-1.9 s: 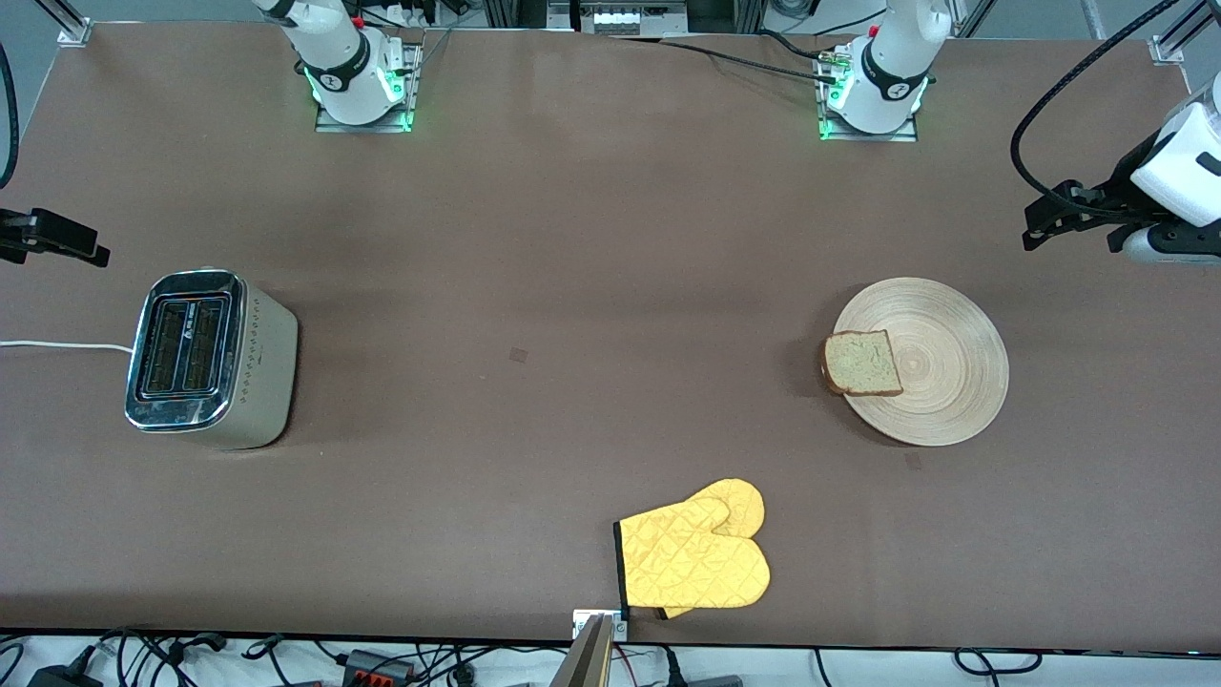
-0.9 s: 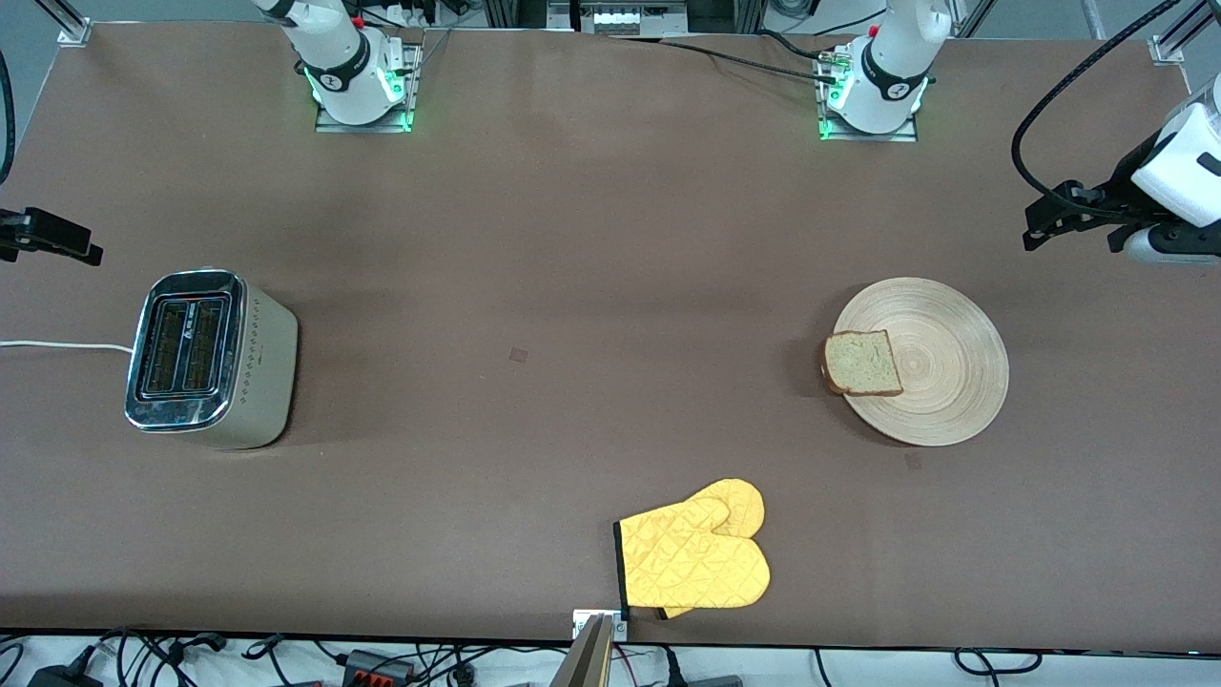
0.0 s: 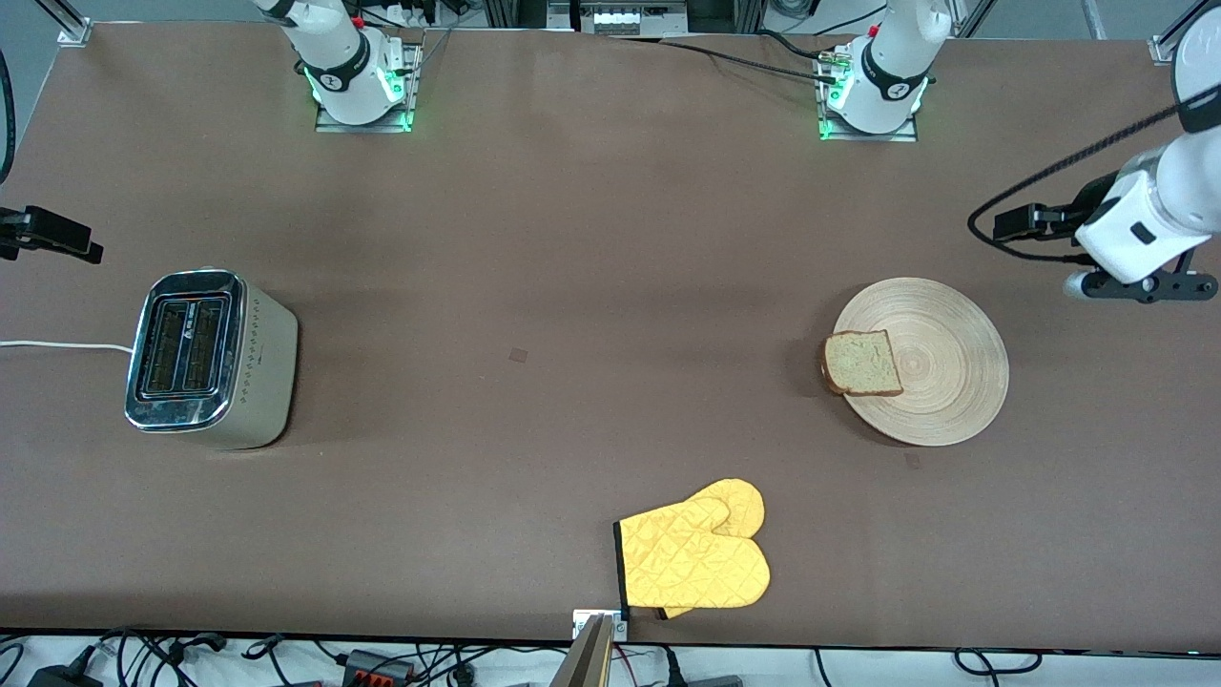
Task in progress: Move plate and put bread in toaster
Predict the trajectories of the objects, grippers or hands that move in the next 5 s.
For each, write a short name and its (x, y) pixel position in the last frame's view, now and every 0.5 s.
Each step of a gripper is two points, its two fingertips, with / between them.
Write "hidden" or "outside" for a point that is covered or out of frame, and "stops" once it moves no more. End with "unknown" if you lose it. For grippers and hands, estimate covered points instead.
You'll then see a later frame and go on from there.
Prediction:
round wooden plate: (921, 361) (921, 361) (921, 361) (921, 361) (921, 361) (921, 360) (920, 359) (900, 360) (825, 366) (708, 372) (601, 354)
slice of bread: (860, 363) (860, 363) (860, 363) (860, 363) (860, 363) (860, 361) (856, 355) (835, 351) (758, 359) (640, 372) (538, 358)
right gripper: (994, 221)/(996, 239) (1021, 279)/(1022, 291) (1016, 303)/(1018, 316) (1011, 327)/(1013, 341) (1006, 347)/(1009, 362) (999, 354)/(1004, 365) (987, 358)/(993, 366) (962, 363)/(968, 369) (890, 369)/(896, 375) (775, 368)/(781, 373) (667, 343)/(672, 348)

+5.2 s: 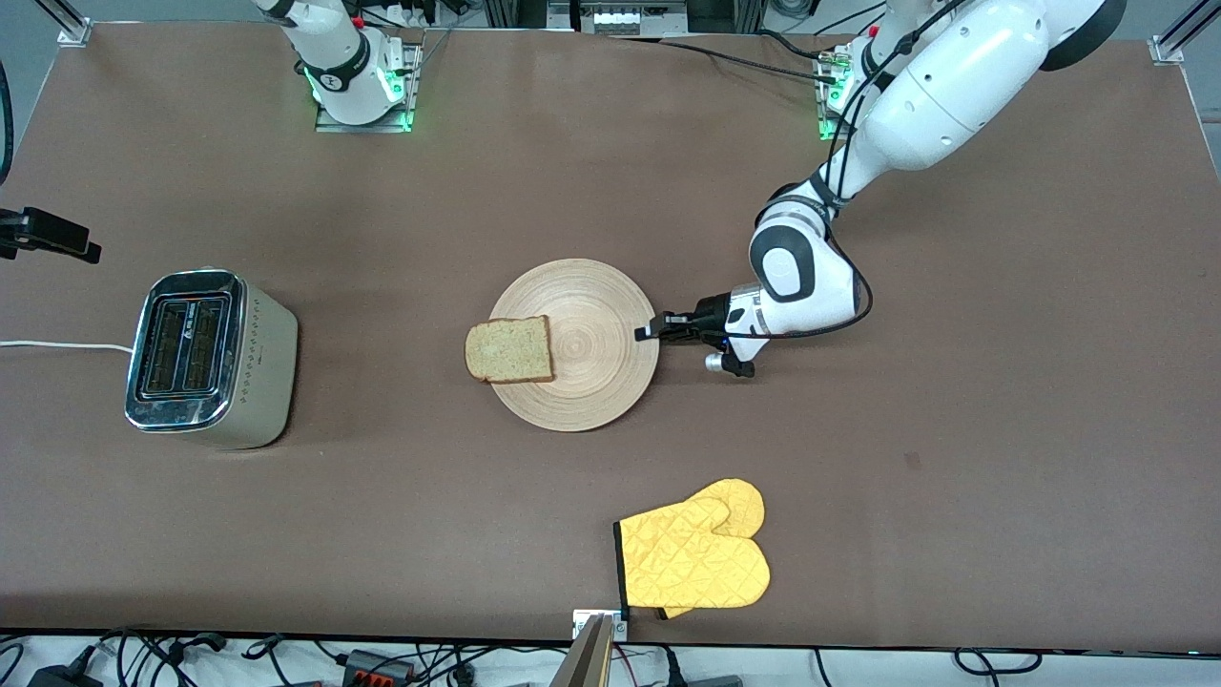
left gripper: (101, 248)/(99, 261) (102, 248)/(100, 262) (123, 254)/(120, 266) (231, 270)/(228, 282) (339, 339)/(339, 348) (405, 365)/(404, 374) (445, 351)/(443, 361) (462, 341)/(459, 351) (462, 333)/(459, 344) stops
right gripper: (635, 332)/(641, 338) (618, 331)/(624, 338) (629, 346)/(639, 358) (700, 358)/(717, 380) (820, 347)/(839, 385) (891, 317)/(922, 356) (954, 274)/(962, 298) (985, 251)/(984, 269) (993, 242)/(994, 260) (1001, 233)/(1003, 251) (1003, 233)/(1004, 250)

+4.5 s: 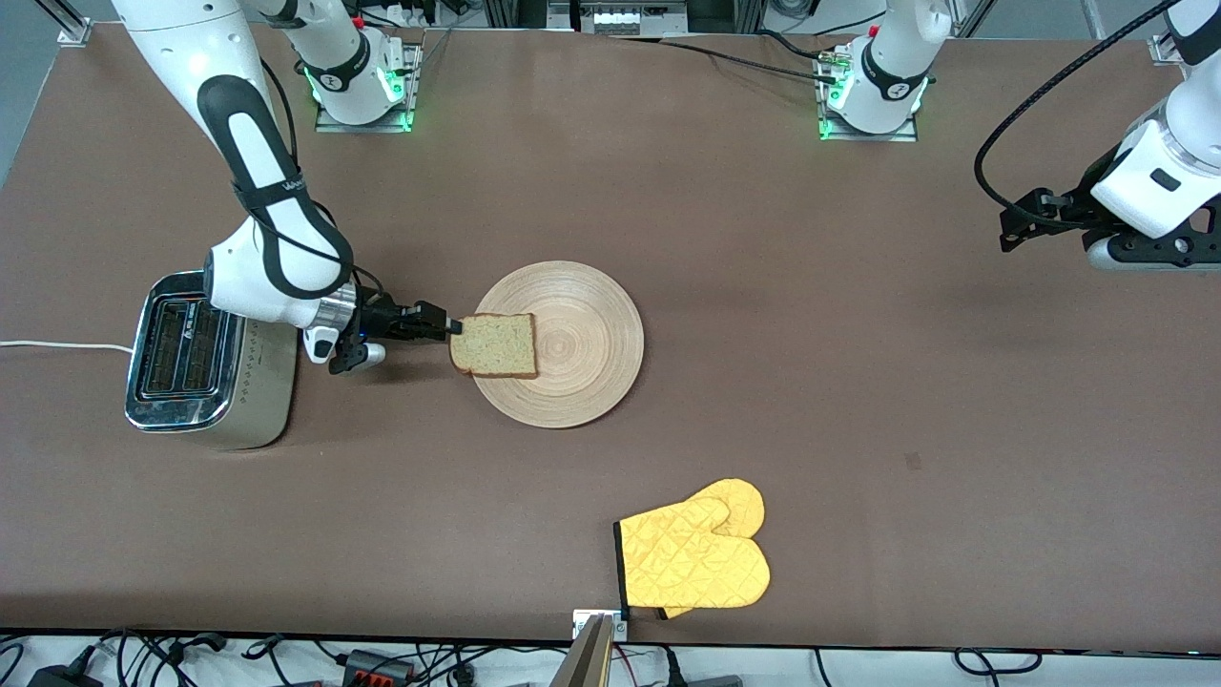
slice of bread: (494, 345) (495, 345) (496, 345) (496, 345) (496, 345) (492, 349) (477, 363) (437, 358) (352, 326) (240, 290) (180, 296)
left gripper: (462, 324)/(458, 336) (463, 326)/(459, 337) (465, 328)/(461, 339) (467, 331)/(464, 341) (470, 335)/(466, 343) (465, 340)/(462, 346) (450, 349)/(447, 354) (408, 342)/(404, 348) (320, 312)/(317, 317) (211, 272)/(208, 279) (161, 276)/(160, 285)

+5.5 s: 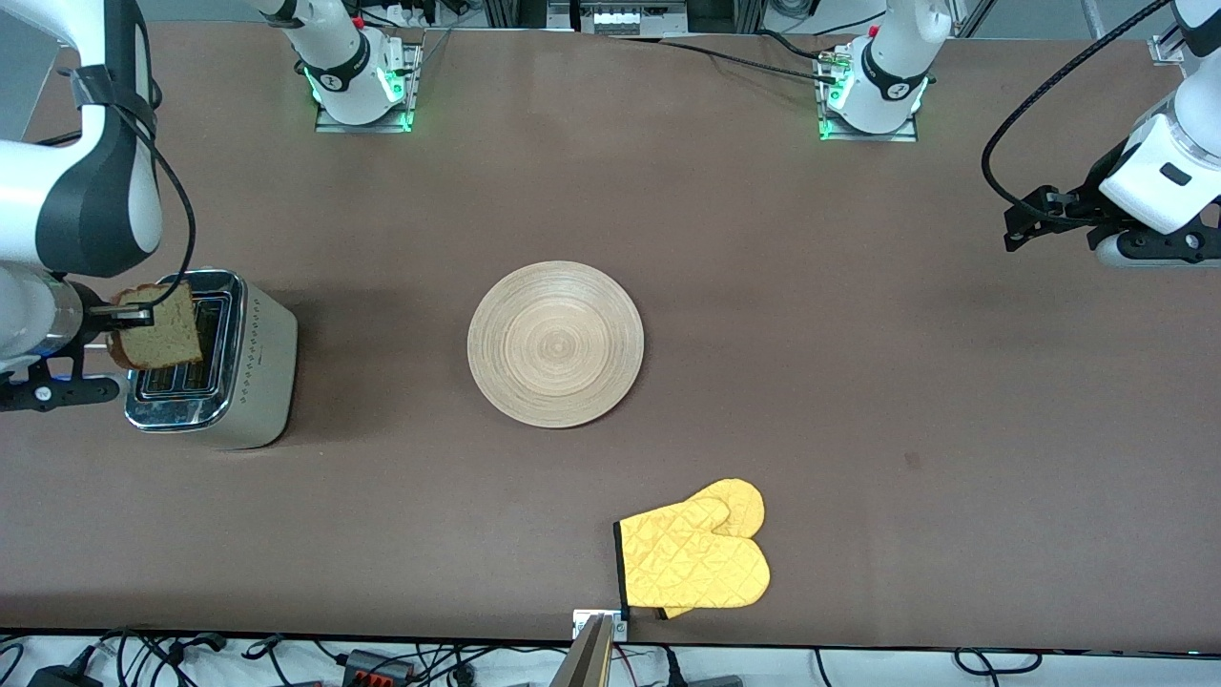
slice of bread: (156, 326) (169, 333) (180, 349) (182, 347) stops
left gripper: (153, 313)/(151, 321) (170, 325)/(168, 333) (187, 342)/(185, 350) (196, 344)/(194, 354) (192, 334)/(191, 348) (178, 320)/(180, 338) (176, 321)/(183, 343) (157, 305)/(161, 324) (129, 293)/(128, 308) (137, 266)/(131, 281) (149, 236)/(142, 251)

